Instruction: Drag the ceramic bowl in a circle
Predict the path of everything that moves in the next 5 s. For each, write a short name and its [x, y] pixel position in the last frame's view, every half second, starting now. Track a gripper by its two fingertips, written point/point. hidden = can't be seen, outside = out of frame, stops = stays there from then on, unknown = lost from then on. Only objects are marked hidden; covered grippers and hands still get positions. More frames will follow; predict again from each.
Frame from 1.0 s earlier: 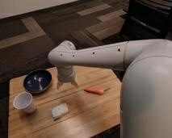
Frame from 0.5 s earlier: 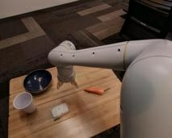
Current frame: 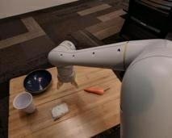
robot gripper: [58, 89]/[78, 88] [58, 89]/[78, 88] [58, 89]/[78, 88] [58, 89]/[78, 88] [58, 89]/[78, 88] [58, 89]/[78, 88] [59, 88]/[79, 87] [55, 85]/[74, 80] [45, 87]/[62, 80] [35, 89]/[50, 79] [29, 88]/[41, 76]

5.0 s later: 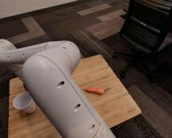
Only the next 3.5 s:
robot gripper: [29, 88]/[41, 76] [36, 77]/[47, 65] [43, 66]/[53, 54] [54, 66]/[66, 55] [50, 78]/[64, 65] [43, 81]/[56, 68] [36, 78]/[48, 63] [30, 74]/[39, 59]

